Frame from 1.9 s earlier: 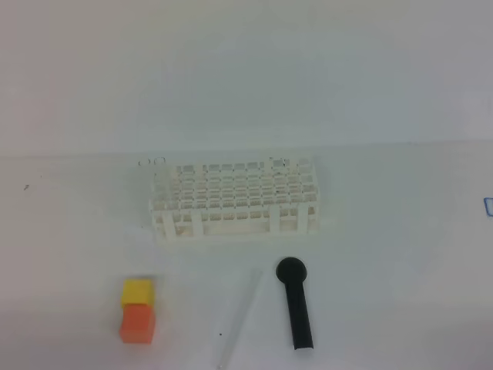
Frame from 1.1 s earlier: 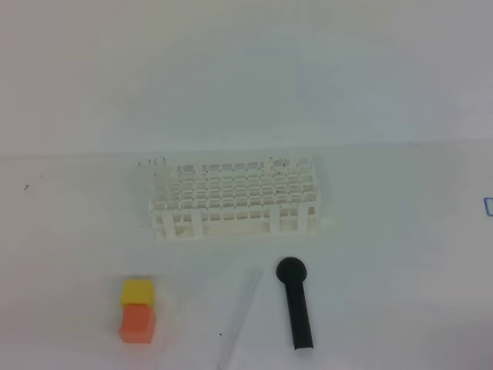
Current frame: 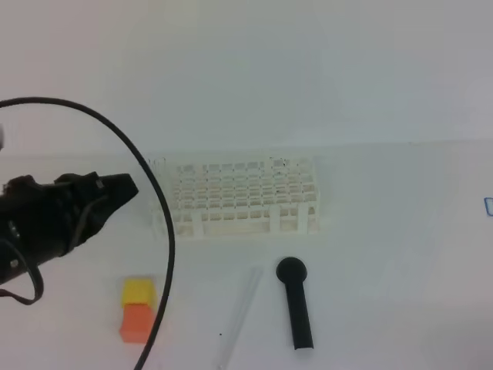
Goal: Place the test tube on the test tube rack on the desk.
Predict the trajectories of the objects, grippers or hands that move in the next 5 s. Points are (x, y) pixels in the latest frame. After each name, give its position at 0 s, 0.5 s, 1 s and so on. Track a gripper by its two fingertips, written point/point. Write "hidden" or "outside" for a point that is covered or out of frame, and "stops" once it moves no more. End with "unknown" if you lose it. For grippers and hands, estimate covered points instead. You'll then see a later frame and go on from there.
left gripper: (129, 181)/(134, 188) (151, 199)/(155, 207) (225, 201)/(227, 209) (209, 160)/(212, 168) (194, 124)/(198, 131) (186, 90)/(190, 98) (164, 251)/(167, 255) (176, 234)/(177, 248) (200, 253)/(200, 279) (184, 296)/(224, 300) (195, 328)/(234, 337)

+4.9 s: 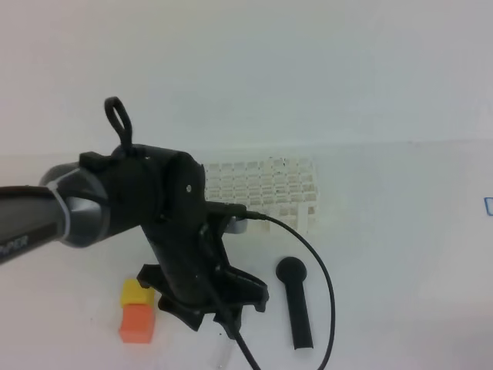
clear glass test tube: (240, 318) (240, 318) (240, 318) (236, 319) (221, 280) (207, 241) (220, 243) (256, 280) (262, 272) (266, 268) (281, 285)
left gripper: (194, 326)/(234, 335) (199, 337)/(233, 345) (205, 348)/(232, 355) (212, 355)/(228, 360) (204, 319)/(221, 324) (195, 282)/(213, 288) (215, 286)/(232, 296) (254, 324)/(269, 338) (259, 312)/(275, 327) (266, 307)/(282, 323) (277, 320)/(291, 338)
right gripper: outside outside outside outside outside outside outside outside outside (423, 320)/(421, 335) (391, 268)/(387, 295)

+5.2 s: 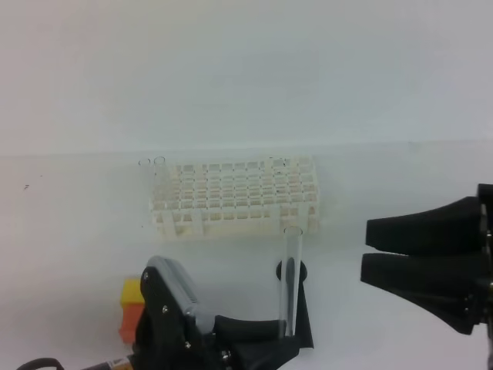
clear glass test tube: (289, 294) (280, 257) (278, 258) (278, 261) (281, 266) (282, 267) (284, 255) (291, 204) (314, 155) stops
left gripper: (282, 328)/(295, 346) (280, 292)/(296, 309) (279, 294)/(293, 311) (280, 298)/(297, 313) (284, 306)/(299, 323) (283, 308)/(301, 326) (275, 312)/(305, 334) (264, 317)/(289, 338) (192, 231)/(200, 237) (188, 224)/(196, 230) (169, 224)/(177, 230)
right gripper: (370, 233)/(364, 268) (342, 205)/(331, 234) (291, 203)/(282, 232) (263, 203)/(253, 232) (259, 210)/(250, 240) (256, 215)/(251, 237) (255, 205)/(251, 223) (261, 150)/(257, 171) (284, 97)/(278, 123) stops

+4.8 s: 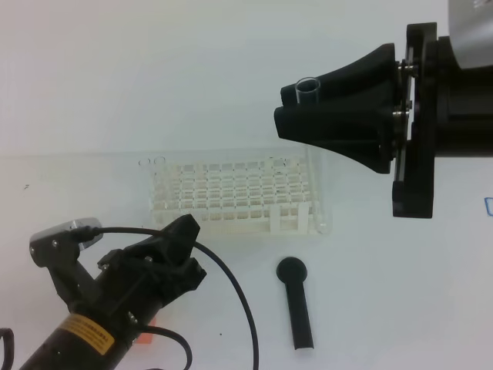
clear glass test tube: (316, 156) (316, 156) (316, 156) (315, 157) (313, 159) (311, 168) (311, 171) (311, 170) (302, 166) (281, 162) (256, 159)
left gripper: (186, 220)/(194, 226) (144, 230)/(152, 236) (103, 239)/(111, 246) outside outside outside outside outside outside outside outside
right gripper: (285, 97)/(279, 123) (285, 97)/(279, 124) (285, 98)/(279, 124) (284, 100)/(278, 126) (282, 102)/(276, 128) (279, 111)/(273, 137) (278, 115)/(272, 141) (278, 114)/(273, 140) (271, 106)/(266, 131) (255, 104)/(247, 125) (237, 109)/(225, 123)

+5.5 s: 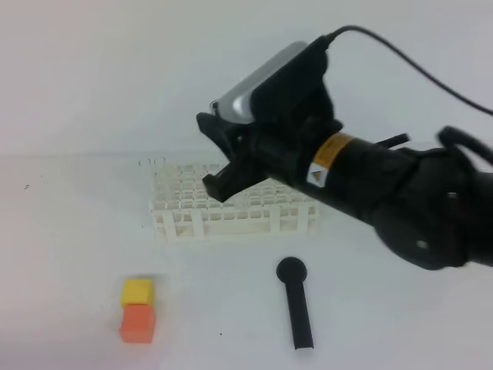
clear glass test tube: (230, 156) (195, 152) (184, 158) (183, 164) (181, 169) (181, 176) (180, 179) (179, 182) (179, 184) (177, 185) (179, 188)
right gripper: (218, 113)/(202, 121) (187, 108)/(172, 113) (181, 115)/(167, 119) (180, 122)/(167, 126) (179, 131)/(165, 134) (179, 142)/(166, 146) (178, 145)/(164, 150) (178, 149)/(163, 154) (177, 152)/(162, 158) (181, 148)/(158, 156) (181, 107)/(148, 118)

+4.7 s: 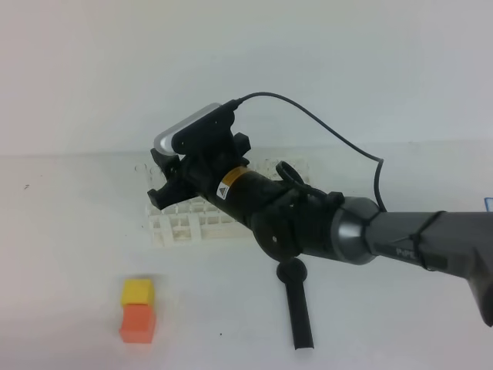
right gripper: (185, 144)/(155, 154) (178, 82)/(144, 94) (231, 30)/(193, 45) (339, 42)/(303, 54) (473, 117)/(466, 129) (478, 95)/(471, 109) outside outside outside outside outside

